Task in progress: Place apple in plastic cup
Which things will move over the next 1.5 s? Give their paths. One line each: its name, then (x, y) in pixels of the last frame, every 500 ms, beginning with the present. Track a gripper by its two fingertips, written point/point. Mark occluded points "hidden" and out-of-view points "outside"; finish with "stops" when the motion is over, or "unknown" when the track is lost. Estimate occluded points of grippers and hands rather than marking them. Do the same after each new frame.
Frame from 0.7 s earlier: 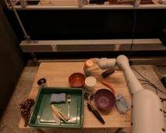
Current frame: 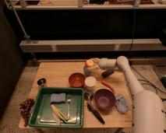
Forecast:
robot's right gripper: (89, 63)/(89, 62) (87, 67)/(89, 58) stops

